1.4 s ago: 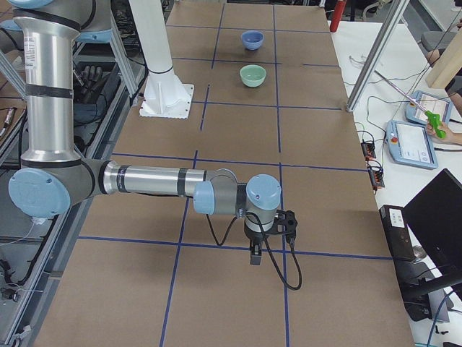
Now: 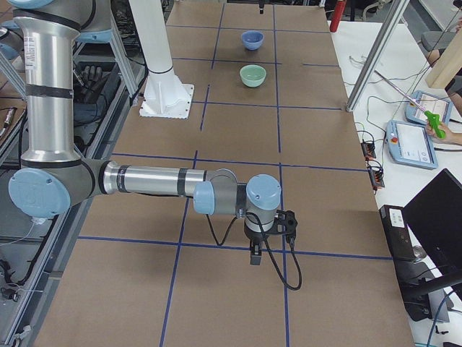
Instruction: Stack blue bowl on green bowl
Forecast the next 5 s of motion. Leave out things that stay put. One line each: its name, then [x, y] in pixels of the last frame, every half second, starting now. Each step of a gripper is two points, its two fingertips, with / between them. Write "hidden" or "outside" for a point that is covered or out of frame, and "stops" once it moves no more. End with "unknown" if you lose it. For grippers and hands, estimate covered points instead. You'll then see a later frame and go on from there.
blue bowl: [252, 40] [252, 40] [252, 40] [252, 35] [252, 31] [253, 28] [254, 26] [255, 28] [254, 51] [254, 62] [253, 68]
right gripper: [261, 14]/[261, 11] [256, 25]/[256, 22] [251, 36]/[251, 33] [252, 31]/[252, 29] [252, 26]/[252, 24] [253, 23]/[253, 22] [254, 21]/[254, 20] [253, 23]/[253, 21] [252, 45]/[252, 44] [251, 54]/[251, 52] [251, 59]/[251, 56]

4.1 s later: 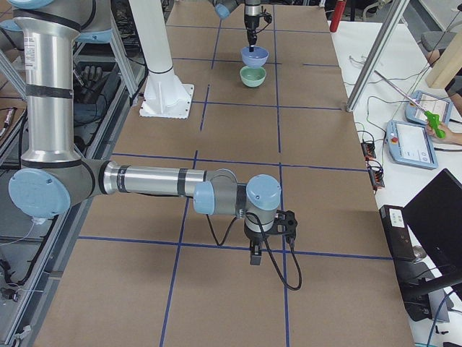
blue bowl: [254, 57] [253, 63] [253, 70] stops
right gripper: [251, 51]/[251, 50] [251, 56]/[251, 53] [251, 60]/[251, 57] [253, 61]/[253, 57] [259, 48]/[259, 45] [266, 30]/[266, 27] outside outside outside outside outside

